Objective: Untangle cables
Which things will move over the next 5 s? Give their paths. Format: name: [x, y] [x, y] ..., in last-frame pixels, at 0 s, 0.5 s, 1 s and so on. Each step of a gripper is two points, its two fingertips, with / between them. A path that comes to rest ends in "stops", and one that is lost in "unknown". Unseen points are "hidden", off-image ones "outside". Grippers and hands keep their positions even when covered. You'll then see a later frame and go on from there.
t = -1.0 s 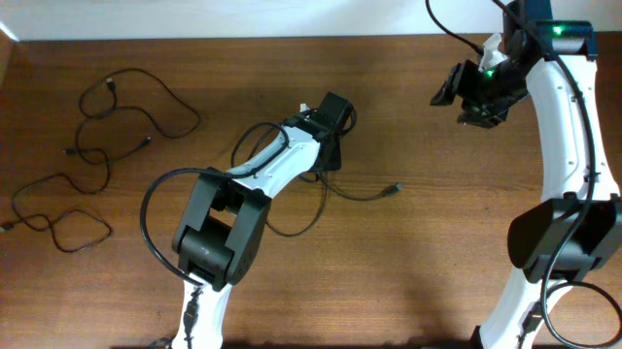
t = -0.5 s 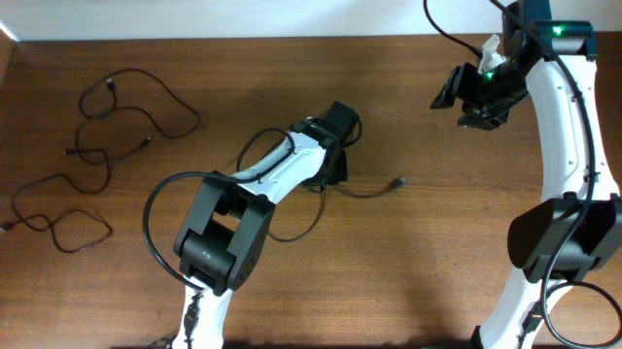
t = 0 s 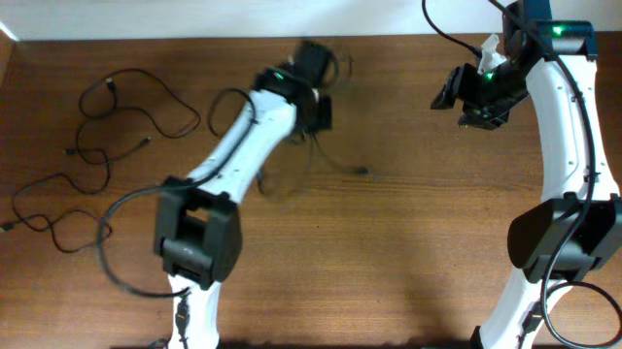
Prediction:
black USB cable: [296, 143] [181, 55] [147, 78] [124, 97] stops
robot's left gripper: [311, 120]/[311, 120] outside [118, 87]/[127, 65] [87, 89]/[114, 54] [91, 44]/[146, 18] [216, 87]/[272, 82] [202, 148]/[253, 137] [202, 176]/[250, 165] stops
robot's right gripper: [433, 106]/[458, 120] [434, 106]/[459, 120] [435, 107]/[460, 120] [436, 107]/[461, 120] [470, 104]/[508, 117] [453, 140]/[497, 142] [433, 168]/[485, 169] [432, 168]/[486, 169] [441, 136]/[498, 136] [452, 191]/[504, 187] [441, 210]/[489, 210]

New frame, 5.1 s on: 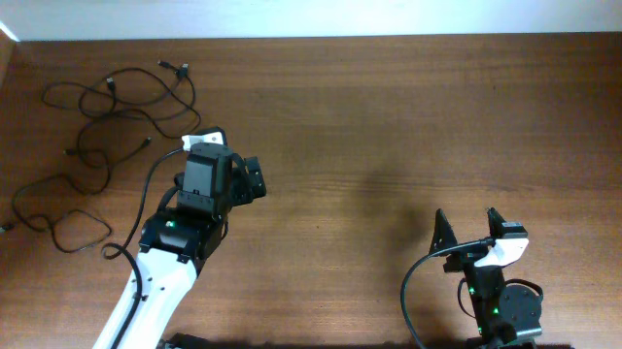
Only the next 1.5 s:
robot's left gripper: [202, 177]/[250, 165] [189, 179]/[238, 166] [168, 213]/[219, 208] [164, 217]/[216, 212]

